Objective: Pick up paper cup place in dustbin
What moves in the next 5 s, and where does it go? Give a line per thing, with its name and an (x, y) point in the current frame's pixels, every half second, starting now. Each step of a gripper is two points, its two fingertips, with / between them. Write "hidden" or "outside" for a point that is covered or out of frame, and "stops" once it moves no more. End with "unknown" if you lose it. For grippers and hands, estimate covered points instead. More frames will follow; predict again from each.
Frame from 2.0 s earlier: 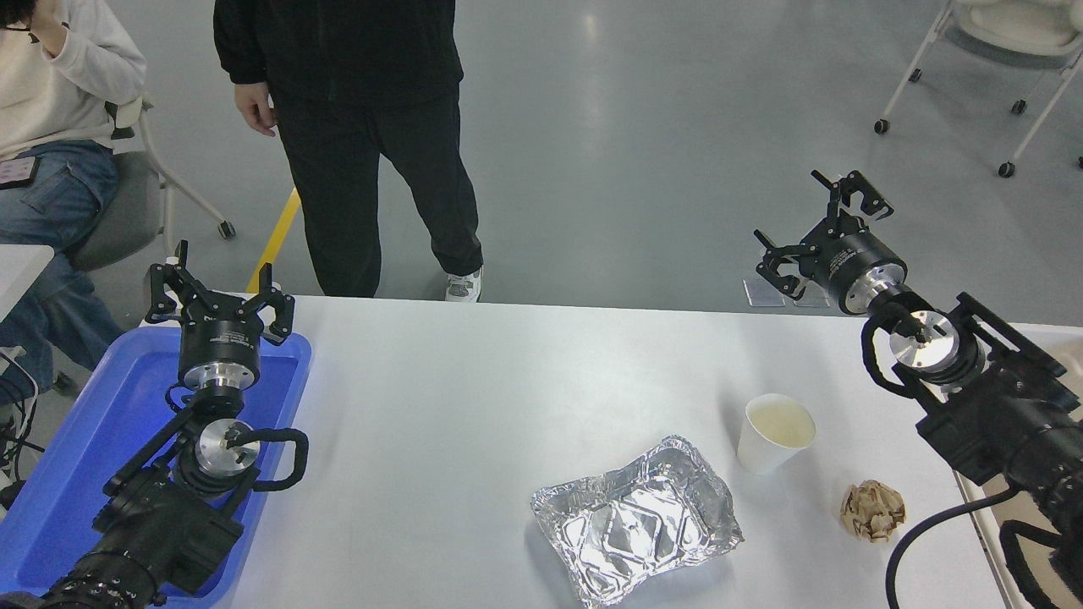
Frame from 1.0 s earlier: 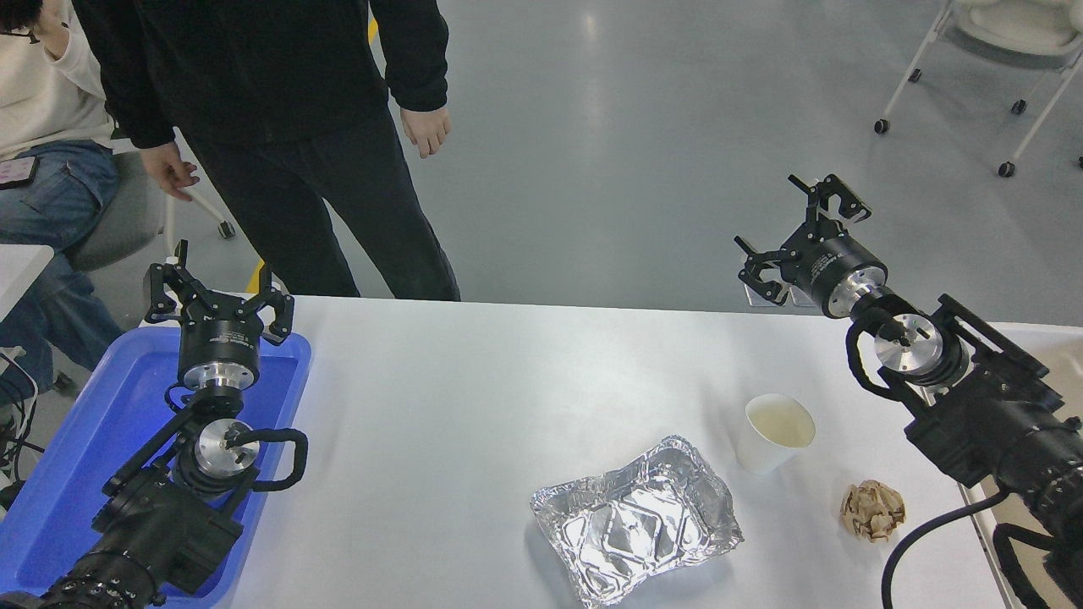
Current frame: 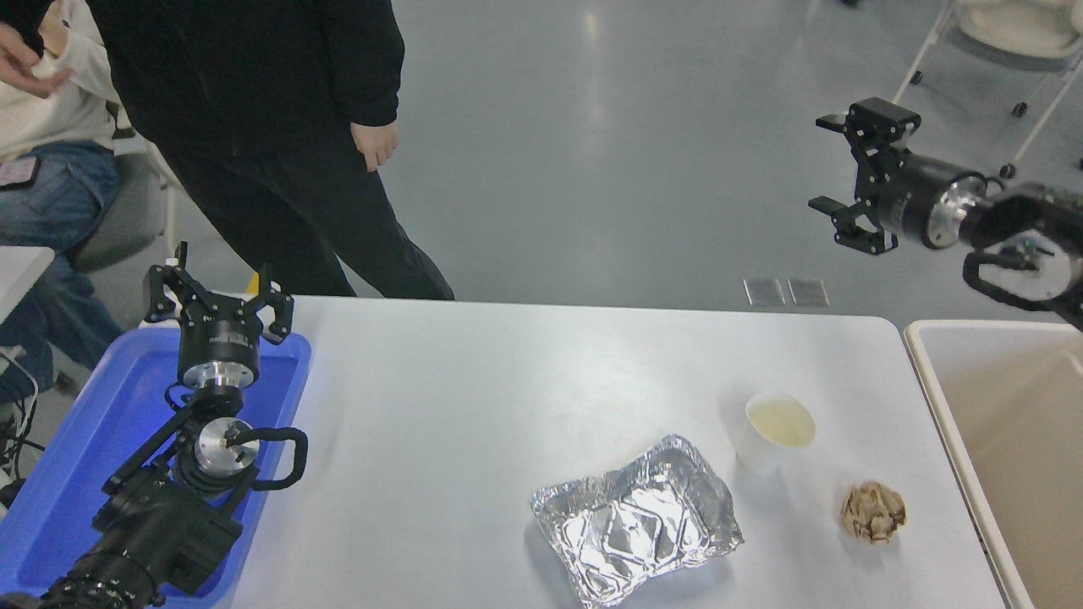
robot's right gripper: (821, 122)/(812, 197) (779, 151)/(817, 214) (687, 238)/(758, 267) (672, 315)/(750, 315) (764, 343)/(842, 326) (781, 347)/(862, 338) (783, 362)/(860, 365) (786, 396)/(858, 396) (786, 411)/(855, 412) (806, 423)/(820, 423) (813, 424)/(813, 424)

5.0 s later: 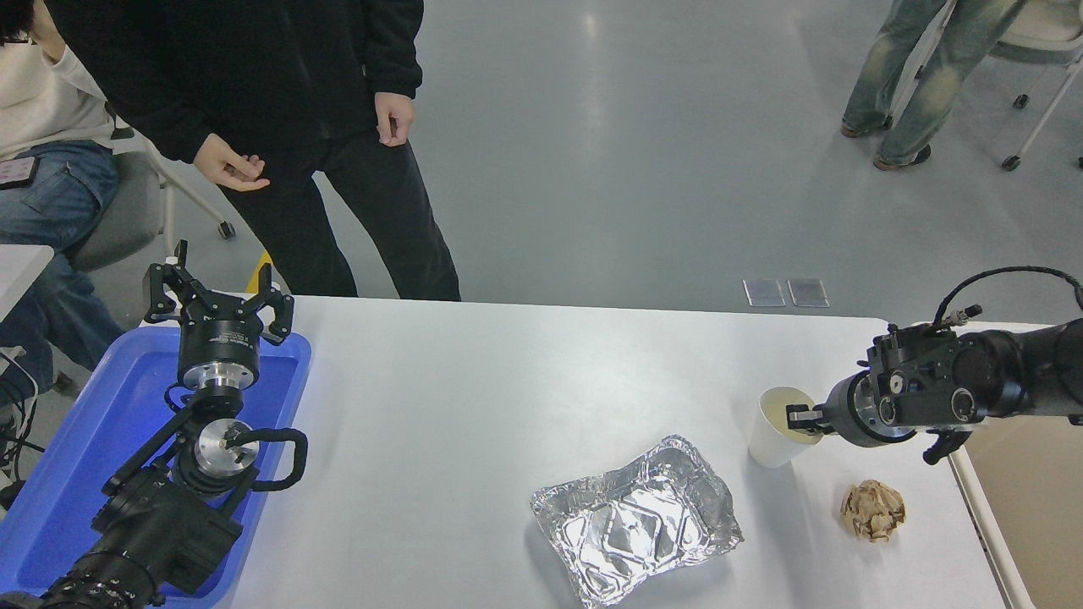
white paper cup: (783, 426) (784, 392) (822, 318) (909, 218) (1028, 145) hidden hidden hidden (1000, 513) hidden hidden
robot's right gripper: (813, 424)/(813, 424) (809, 395)/(809, 395) (825, 325)/(825, 325) (909, 237)/(909, 237) outside outside outside outside outside outside outside

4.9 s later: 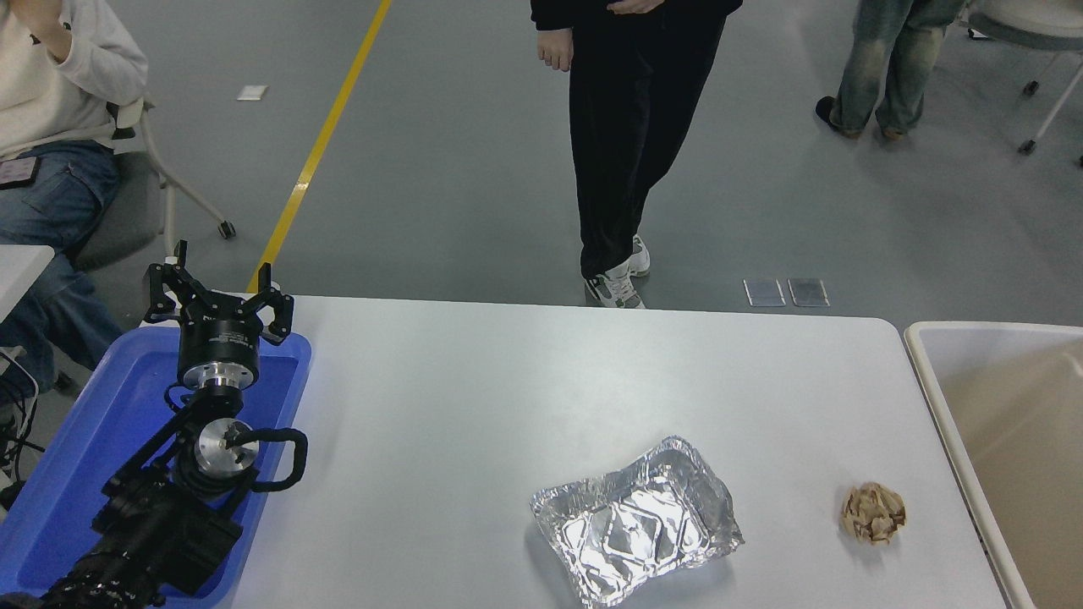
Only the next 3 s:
robot's right gripper: outside (1034, 230)/(1058, 297) (950, 218)/(1000, 272) (825, 218)/(896, 247) (754, 262)/(836, 271) (733, 324)/(820, 329) (728, 374)/(821, 372)

